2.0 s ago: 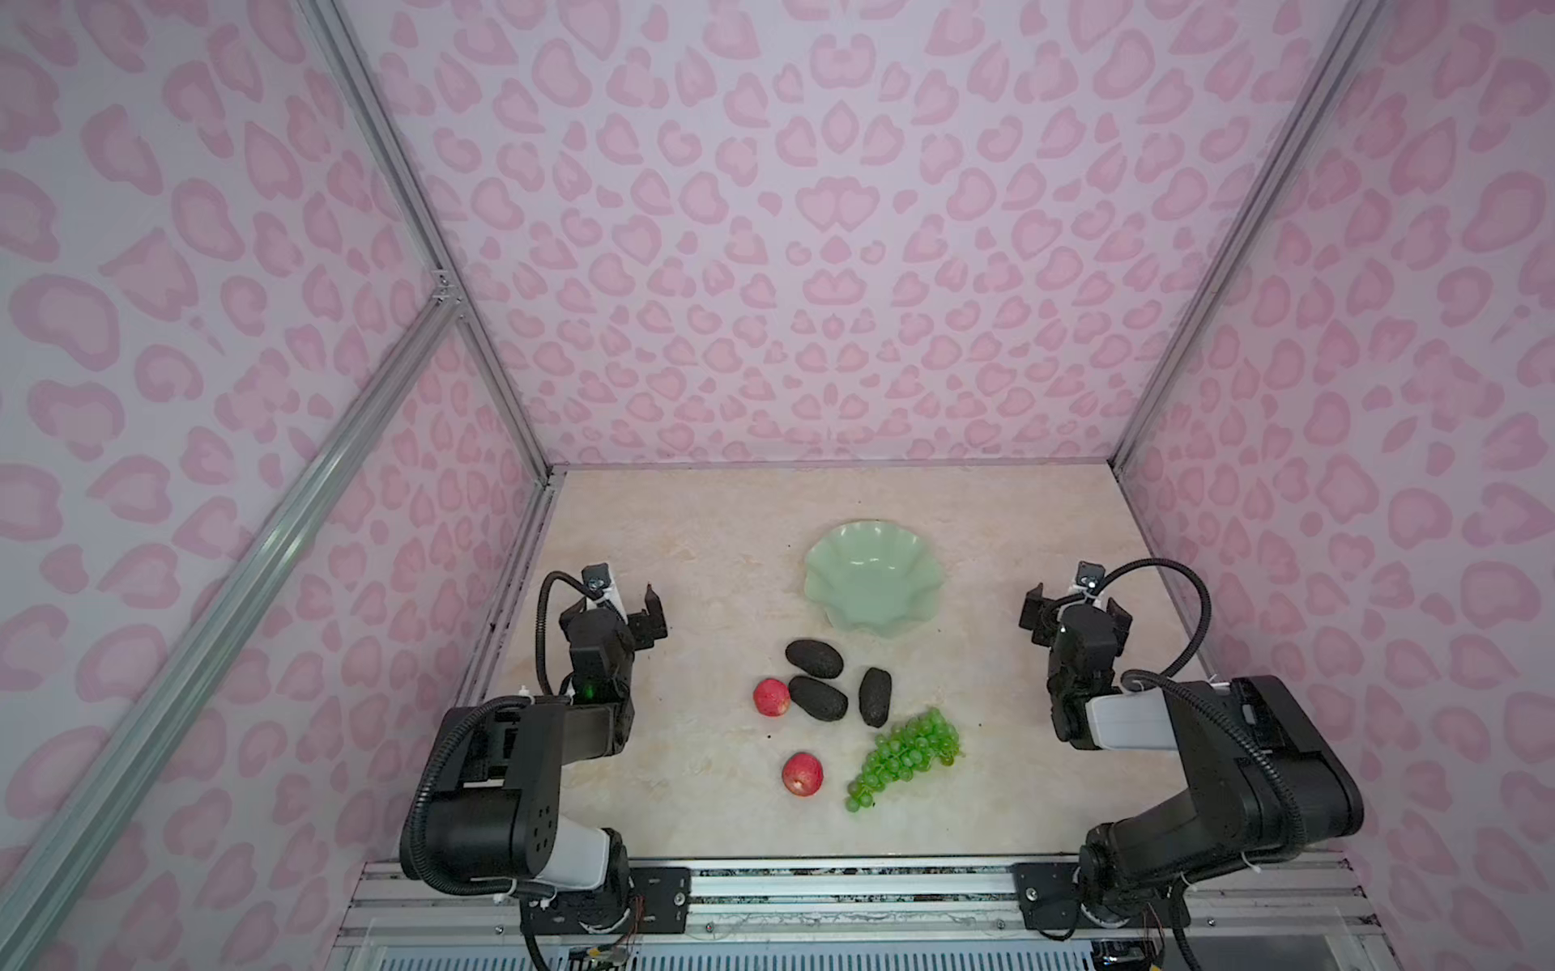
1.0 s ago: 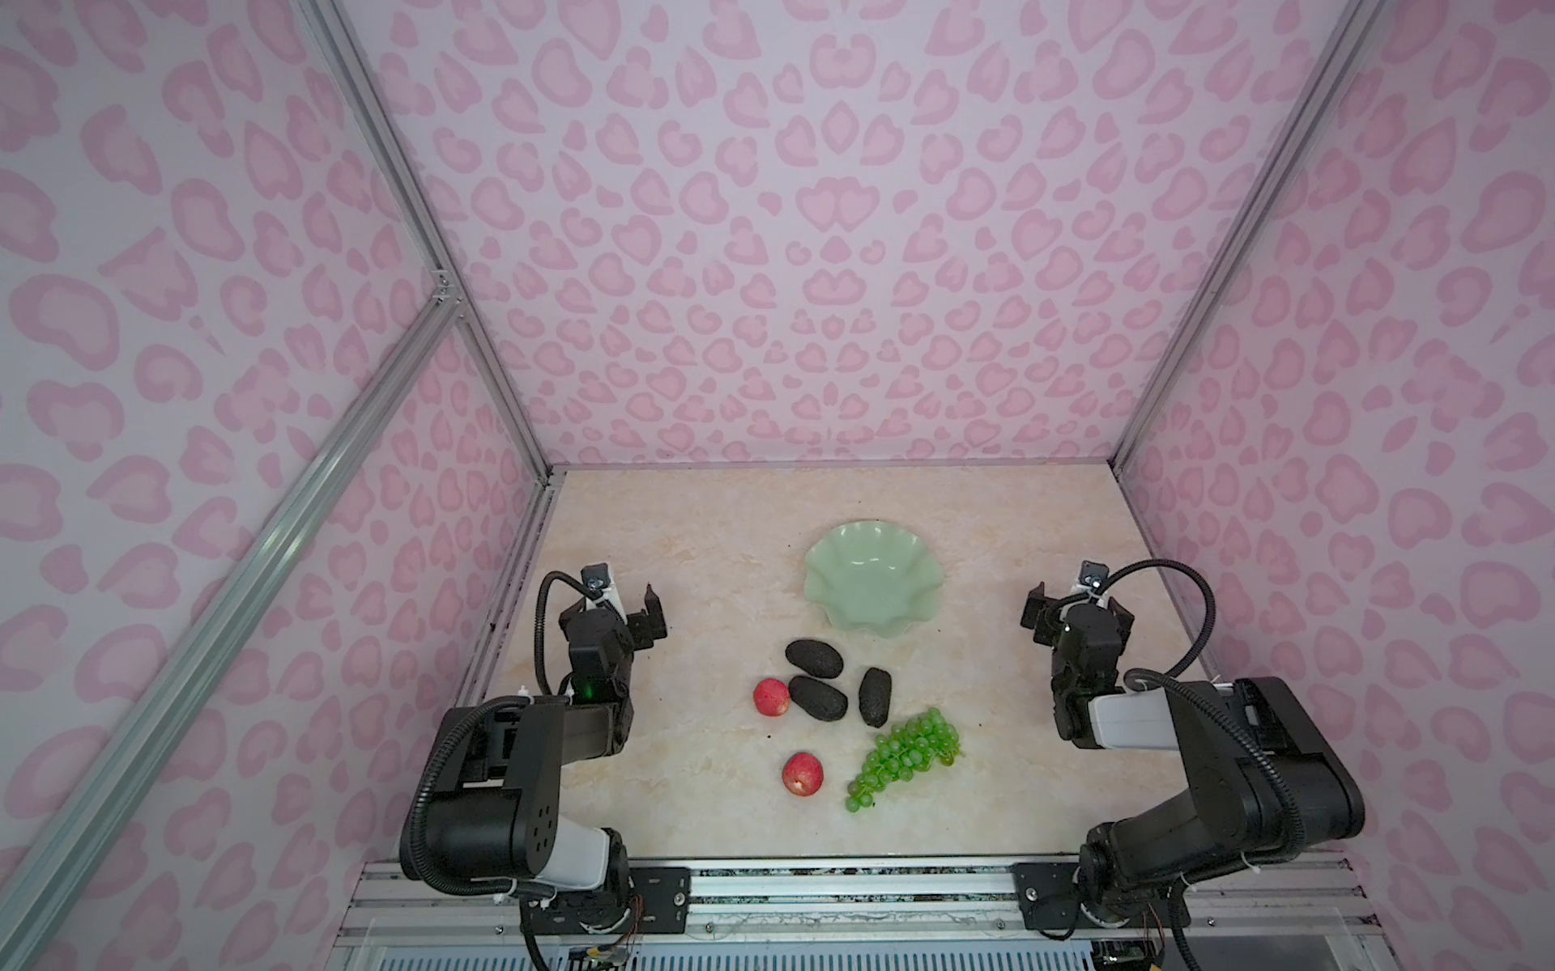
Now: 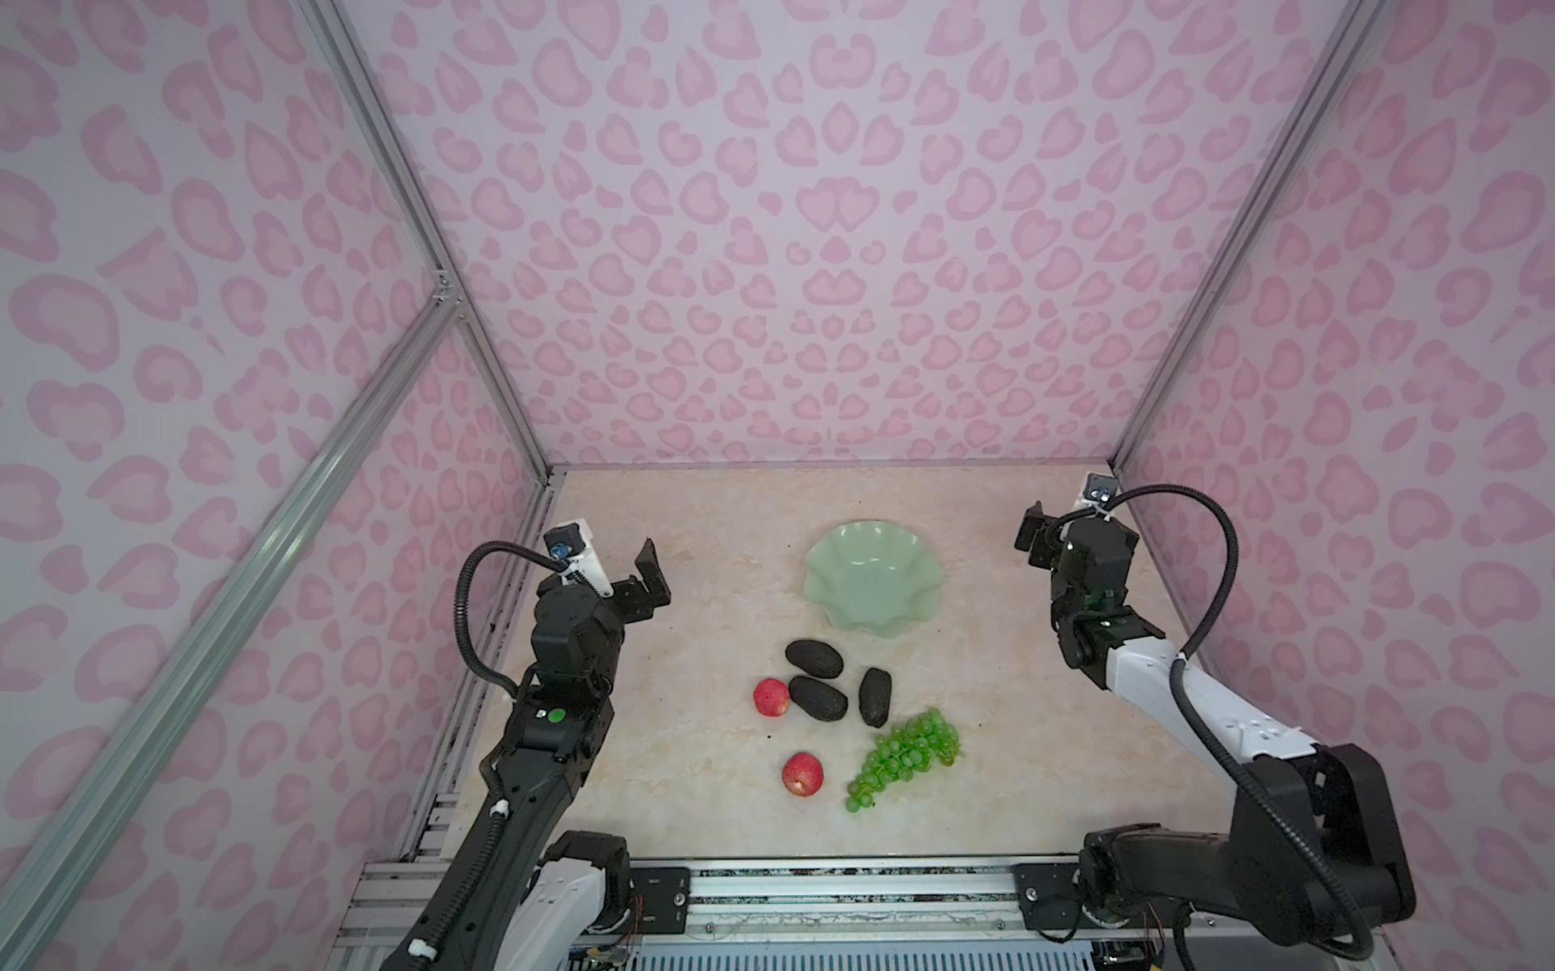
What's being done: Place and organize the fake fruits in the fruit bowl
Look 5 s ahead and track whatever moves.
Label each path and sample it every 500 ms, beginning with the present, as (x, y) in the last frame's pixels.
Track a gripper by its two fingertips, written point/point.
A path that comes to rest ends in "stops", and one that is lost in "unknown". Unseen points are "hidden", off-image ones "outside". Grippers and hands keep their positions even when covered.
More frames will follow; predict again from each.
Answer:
dark avocado: (875, 697) (875, 697) (875, 697) (875, 697) (889, 626) (885, 592) stops
robot's left gripper: (582, 558)/(650, 543) (586, 588)/(653, 573) (595, 589)/(660, 575) (595, 589)/(660, 575) (614, 599)/(673, 588) (690, 655)/(737, 649) (713, 681)/(763, 676) (721, 688)/(771, 680) (737, 690)/(783, 681) (751, 696)/(778, 690) (780, 603)/(806, 600)
robot's right gripper: (1036, 507)/(1105, 521) (934, 609)/(982, 612) (857, 667)/(898, 665) (862, 685)/(886, 685) (882, 622)/(906, 621) (876, 562)/(898, 561) (858, 582)/(888, 579) (869, 545)/(920, 546) (919, 578)/(979, 584) (934, 574)/(994, 581) (946, 575)/(1006, 584)

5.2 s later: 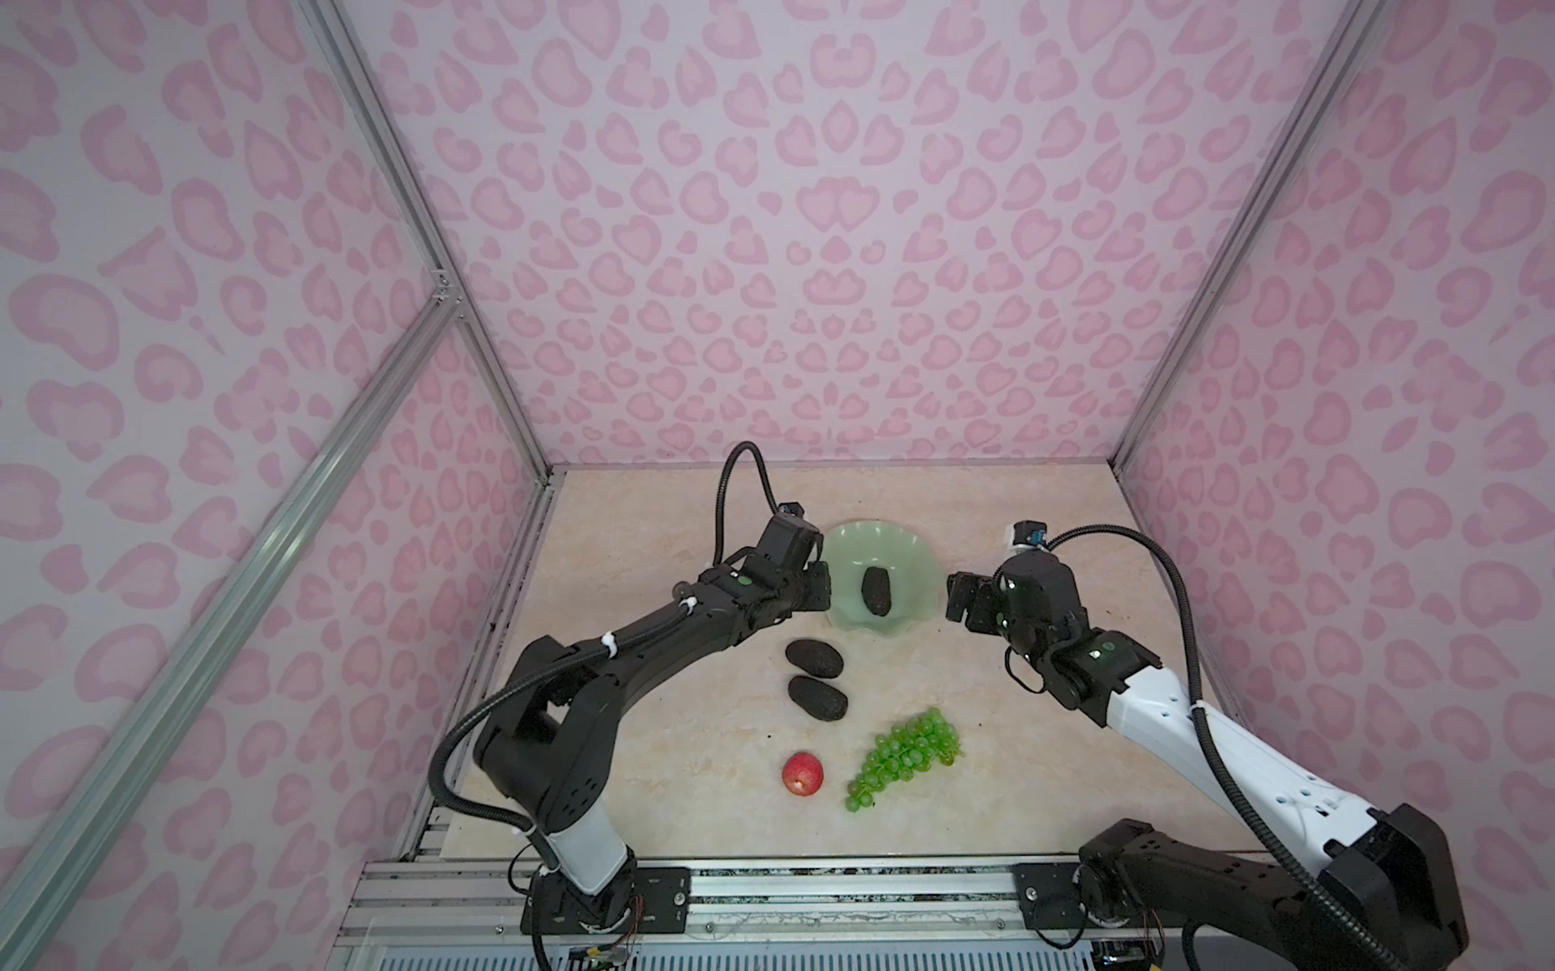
red apple: (802, 774) (802, 774) (802, 774) (802, 774) (802, 774) hidden (833, 694) hidden hidden hidden (904, 592)
robot's left gripper: (804, 581)/(829, 580) (831, 565)/(859, 567) (826, 566)/(865, 570) (747, 497)/(802, 500) (624, 624)/(689, 609) (599, 649)/(665, 627) (599, 652)/(664, 630) (630, 652)/(694, 639) (677, 642)/(737, 644) (691, 646)/(747, 652) (689, 649)/(745, 654)
robot's right gripper: (950, 579)/(1010, 589) (959, 582)/(1019, 592) (960, 578)/(1019, 586) (871, 646)/(919, 627) (798, 768)/(837, 737) (787, 777)/(817, 756) (818, 687)/(839, 678) (895, 582)/(917, 579) (888, 575)/(924, 571) (837, 644)/(869, 628) (802, 704)/(829, 684)

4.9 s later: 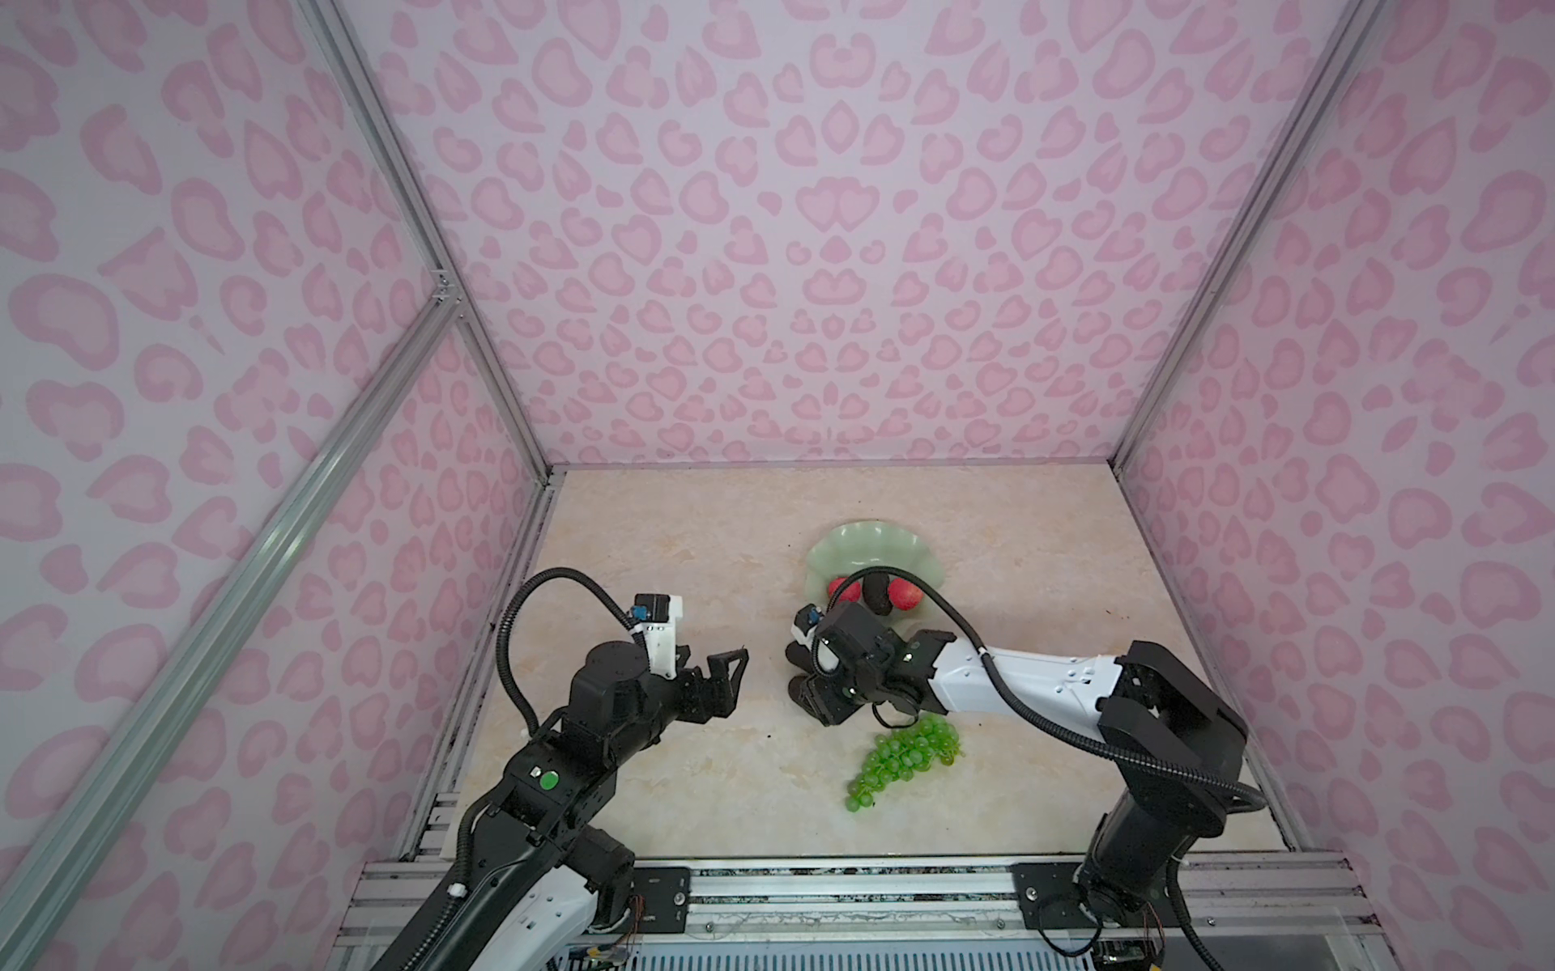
dark avocado: (816, 697) (822, 668) (844, 615) (871, 596) (863, 604) hidden hidden hidden (858, 602) stops
dark avocado: (814, 658) (814, 658) (814, 658) (814, 658) (814, 658) (814, 658) (813, 655) (823, 630) (882, 539) stops
robot's left gripper: (690, 650)/(746, 654) (688, 649)/(744, 654) (695, 648)/(750, 654) (702, 644)/(756, 650) (702, 640)/(757, 646) (701, 639)/(755, 645) (698, 639)/(752, 647) (700, 639)/(754, 647) (711, 628)/(764, 637) (716, 628)/(769, 637) (740, 636)/(790, 648)
robot's right gripper: (802, 702)/(830, 681) (807, 700)/(820, 690) (856, 592)/(872, 583) (861, 597)/(875, 587) (854, 590)/(883, 571) (817, 653)/(843, 628) (804, 666)/(829, 643) (812, 634)/(827, 620) (876, 542)/(894, 530) (867, 546)/(885, 530) (870, 531)/(904, 508)

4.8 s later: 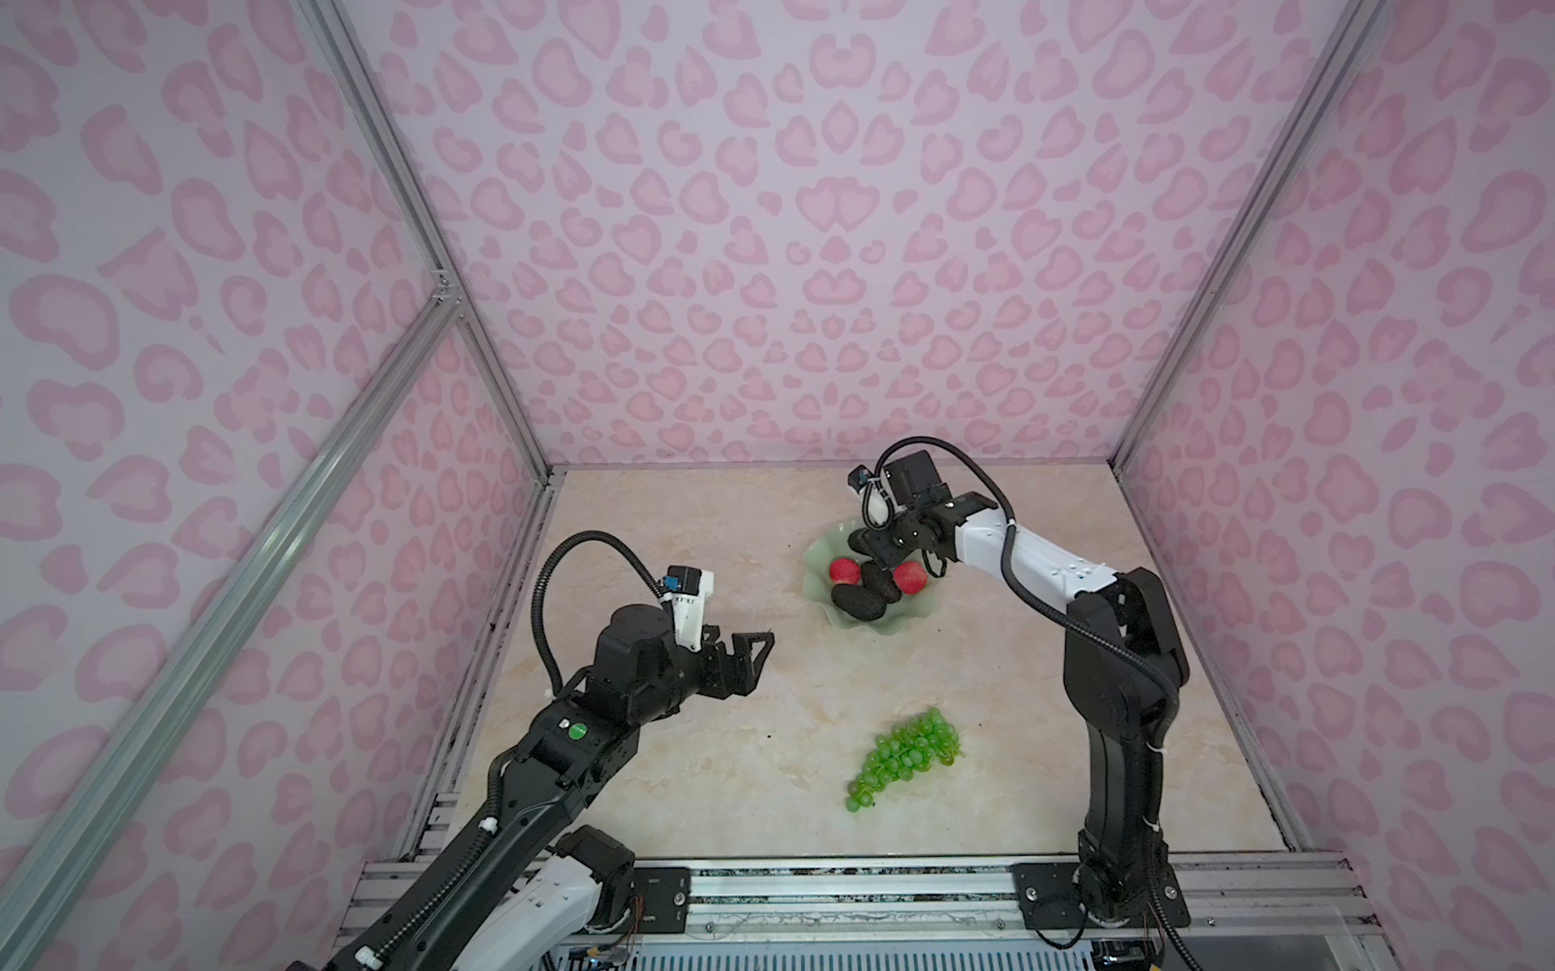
bunch of green grapes: (904, 755) (904, 755) (904, 755) (904, 755) (908, 757) (905, 698) (861, 595) (869, 558) (870, 569) stops
robot's left gripper: (721, 631)/(772, 639) (814, 669)/(859, 697) (888, 711)/(928, 751) (909, 729)/(943, 764) (921, 739)/(935, 752) (906, 687)/(920, 699) (855, 577)/(870, 586) (871, 536)/(885, 544) (864, 546)/(898, 565) (839, 503)/(893, 532) (645, 571)/(713, 575)
robot's right gripper: (864, 547)/(892, 523) (930, 557)/(983, 548) (1008, 570)/(1065, 586) (1014, 577)/(1070, 595) (1017, 577)/(1073, 596) (1023, 573)/(1078, 592) (1028, 567)/(1083, 588) (1031, 562)/(1085, 582) (1029, 563)/(1082, 584) (1023, 561)/(1078, 581) (1015, 575)/(1072, 589)

